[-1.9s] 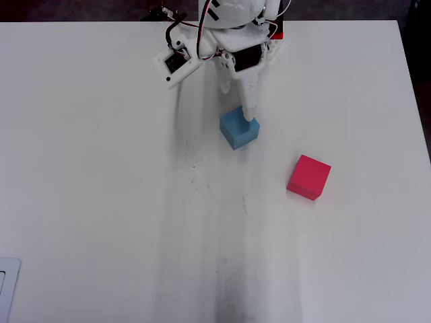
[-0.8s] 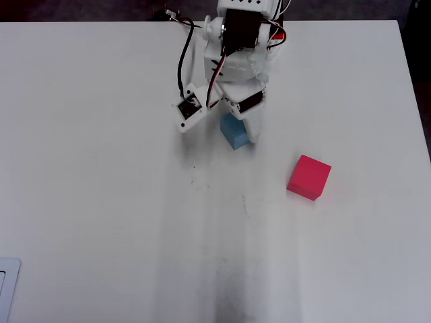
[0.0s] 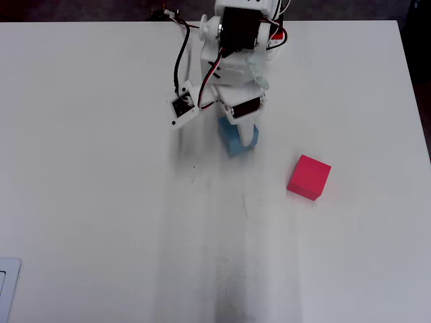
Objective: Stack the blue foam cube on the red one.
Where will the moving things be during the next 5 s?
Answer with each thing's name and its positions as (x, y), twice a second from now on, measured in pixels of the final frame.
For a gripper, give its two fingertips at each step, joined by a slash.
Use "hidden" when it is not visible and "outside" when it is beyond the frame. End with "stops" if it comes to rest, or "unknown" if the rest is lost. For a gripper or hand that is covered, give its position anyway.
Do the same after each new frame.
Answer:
blue foam cube: (238, 133) (256, 138) (284, 151) (313, 163) stops
gripper: (232, 121)/(233, 130) (247, 121)/(249, 130) (303, 131)/(306, 140) (306, 141)/(308, 150) (298, 146)/(300, 155) (296, 145)/(300, 163) (302, 128)/(308, 148) (290, 113)/(291, 118) (287, 119)/(288, 121) (284, 118)/(285, 118) (282, 119)/(283, 119)

